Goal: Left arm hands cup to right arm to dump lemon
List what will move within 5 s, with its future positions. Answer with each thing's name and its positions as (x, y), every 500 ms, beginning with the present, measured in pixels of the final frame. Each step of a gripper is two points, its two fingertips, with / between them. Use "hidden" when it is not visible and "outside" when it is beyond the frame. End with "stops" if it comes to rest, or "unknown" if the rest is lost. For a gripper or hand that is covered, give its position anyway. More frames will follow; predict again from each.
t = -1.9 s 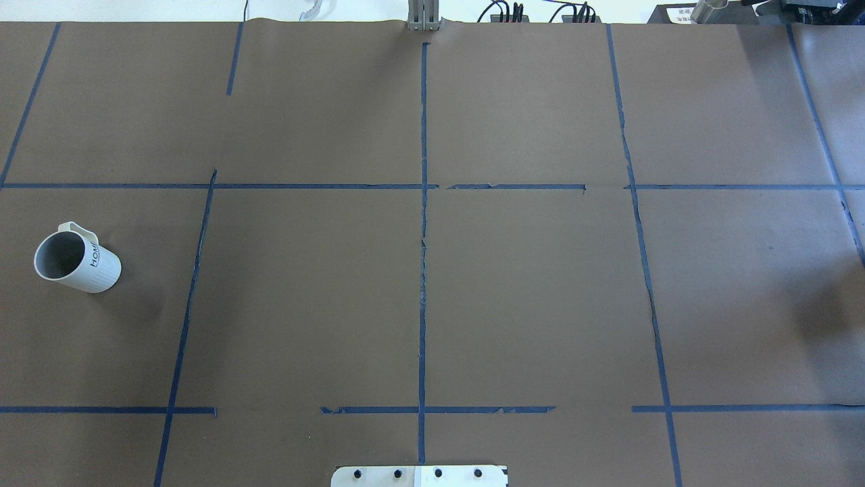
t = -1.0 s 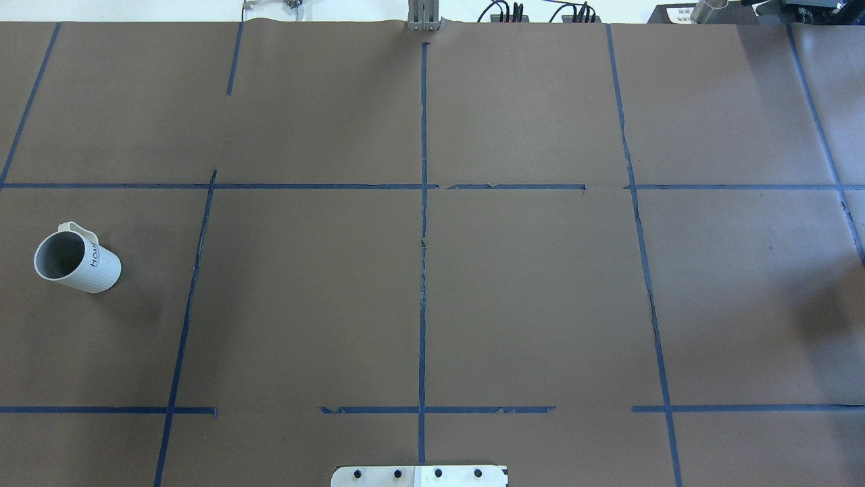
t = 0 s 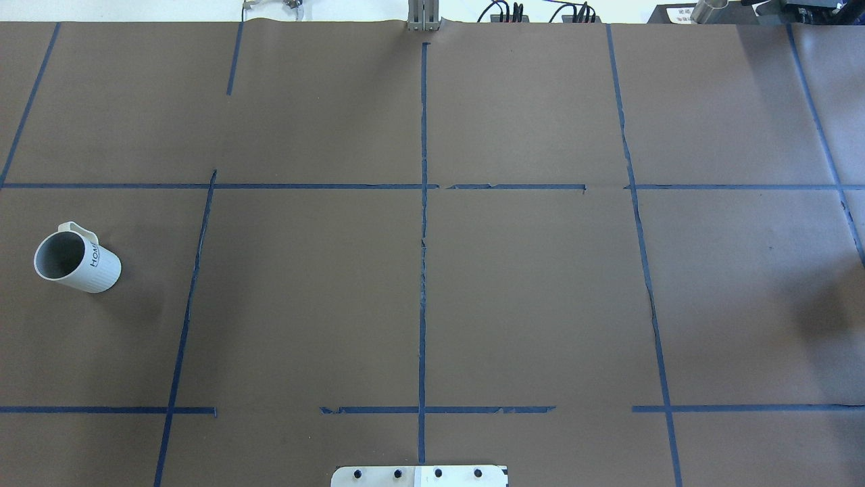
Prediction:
white mug: (78, 260) (78, 260) (78, 260) (78, 260) (78, 260) (78, 260) (78, 263) (108, 238) (160, 209) (265, 193) (335, 168)
yellow-green lemon: hidden hidden hidden hidden hidden hidden hidden hidden hidden (288, 202) (337, 178)
robot's left gripper: outside outside outside outside/(23, 264) outside/(41, 265) (8, 279)/(56, 267) (36, 273)/(48, 270) (70, 246)/(72, 246) (146, 207)/(148, 207) (236, 202)/(239, 201) (301, 177)/(303, 175)
robot's right gripper: outside outside outside outside outside outside outside outside outside (796, 222)/(837, 204) (693, 199)/(736, 179)

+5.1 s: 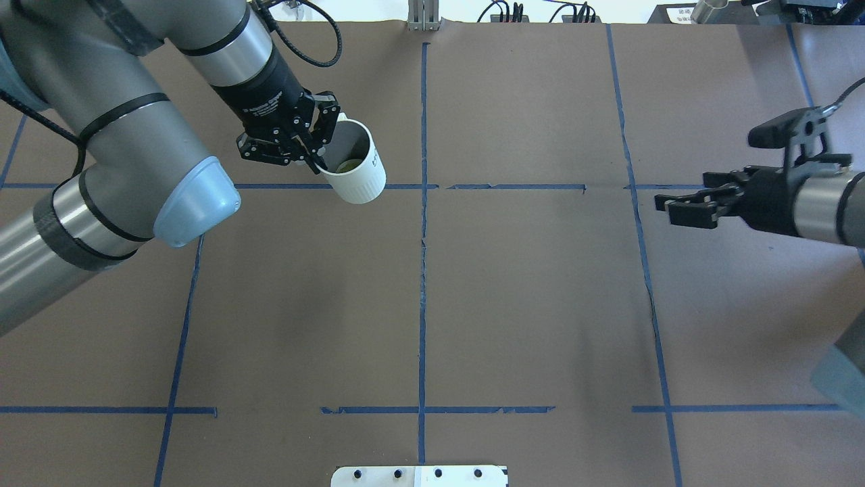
white mug: (351, 161) (377, 162) (403, 163) (426, 191) (447, 227) (457, 239) (463, 248) (466, 250) (468, 253) stops
yellow-green lemon: (353, 170) (377, 172) (401, 173) (424, 200) (444, 235) (454, 248) (460, 256) (464, 258) (467, 261) stops
robot's left gripper: (317, 170)/(319, 169) (367, 173)/(369, 172) (381, 172)/(384, 170) (402, 209)/(405, 208) (421, 239)/(423, 238) (429, 248)/(431, 247) (434, 260)/(436, 258) (437, 266)/(440, 264) (443, 269)/(445, 268) (446, 272)/(451, 270) (414, 275)/(467, 248)
robot's right gripper: (660, 201)/(704, 180) (555, 244)/(603, 217) (475, 294)/(528, 266) (447, 281)/(503, 257) (440, 272)/(497, 249) (441, 273)/(497, 250) (438, 269)/(495, 247) (438, 266)/(494, 244) (441, 265)/(495, 244) (441, 269)/(489, 246) (441, 271)/(489, 248)

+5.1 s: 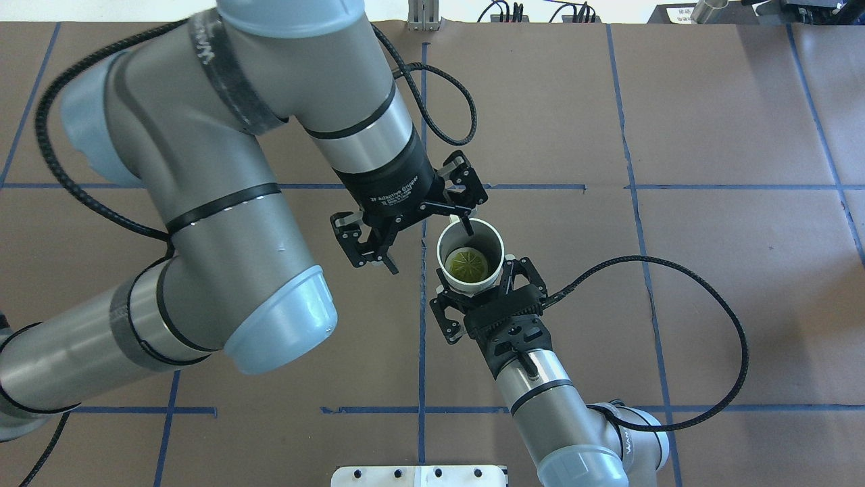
white mug: (470, 256) (511, 235) (616, 211) (774, 196) hidden hidden hidden hidden hidden hidden hidden
yellow-green lemon: (466, 265) (503, 245) (549, 230) hidden hidden hidden hidden hidden hidden hidden hidden
robot's left gripper: (398, 266)/(464, 232) (359, 238)/(426, 200) (338, 238)/(403, 201) (331, 237)/(395, 200) (327, 235)/(390, 199) (327, 234)/(391, 198) (325, 231)/(388, 195) (321, 232)/(384, 196) (320, 231)/(383, 194) stops
robot's right gripper: (443, 270)/(492, 247) (496, 241)/(545, 223) (605, 217)/(655, 207) (727, 208)/(775, 206) (831, 205)/(862, 216) outside outside outside outside outside outside

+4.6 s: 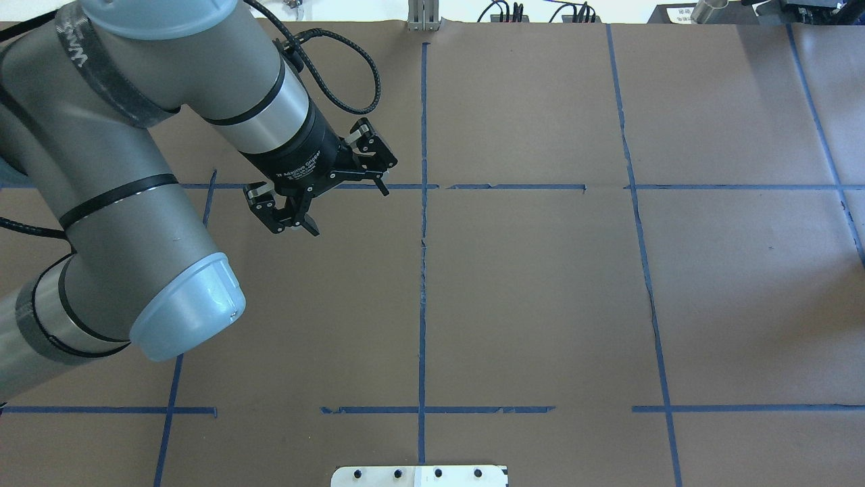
white mug: hidden hidden hidden hidden hidden hidden hidden (861, 133) (764, 139) (643, 152) (533, 203)
robot's left gripper: (319, 228)/(381, 192) (317, 226)/(379, 190) (315, 222)/(378, 185) (309, 220)/(373, 183) (307, 219)/(370, 182) (305, 218)/(369, 181) (304, 217)/(368, 180) (302, 218)/(366, 181) (300, 211)/(364, 177) (305, 195)/(369, 165) (336, 177)/(399, 151)
robot's right gripper: outside outside outside outside outside outside outside (832, 119)/(831, 141) (719, 140)/(744, 148) (584, 175)/(625, 176) (473, 235)/(522, 229)

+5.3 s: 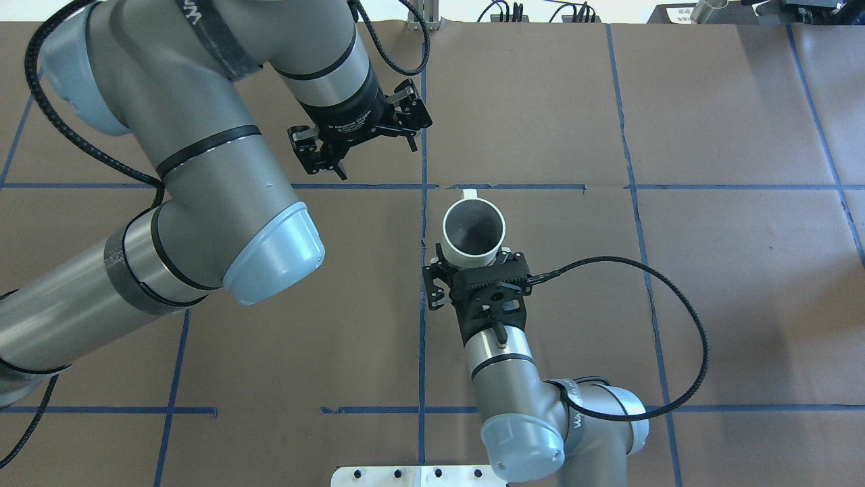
white mug: (473, 231) (449, 231) (432, 228) (429, 220) (425, 211) (426, 212) (427, 215) (422, 212) (342, 205) (204, 207) (129, 211)
robot's left gripper: (346, 174)/(409, 149) (360, 192)/(422, 165) (365, 224)/(426, 200) (371, 232)/(426, 211) (382, 230)/(417, 217) (398, 225)/(401, 224) (399, 225)/(401, 224) (394, 221)/(397, 220) (312, 216)/(315, 215) (168, 208)/(171, 208) (89, 210)/(92, 210)
robot's right gripper: (443, 247)/(493, 239) (413, 246)/(463, 237) (409, 243)/(459, 233) (405, 229)/(456, 219) (399, 222)/(450, 213) (399, 223)/(451, 214) (396, 235)/(454, 225) (405, 251)/(461, 239) (419, 249)/(474, 236) (475, 223)/(529, 211) (556, 210)/(608, 196)

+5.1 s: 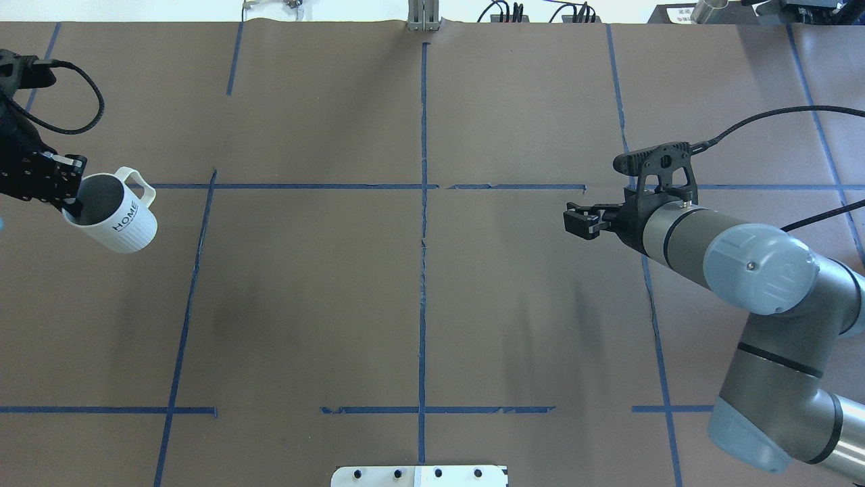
white mug: (112, 212) (100, 223) (87, 233) (83, 242) (87, 250) stops
robot's left gripper: (74, 213)/(77, 213) (46, 226)/(49, 226) (42, 236)/(44, 235) (56, 257)/(58, 256) (47, 262)/(80, 253) (26, 228)/(80, 212) outside/(23, 173) outside outside outside outside
robot's right gripper: (572, 208)/(624, 194) (612, 199)/(664, 185) (613, 201)/(665, 187) (621, 200)/(673, 188) (631, 197)/(683, 185) (691, 175)/(745, 159) (793, 180)/(850, 161) outside outside outside outside

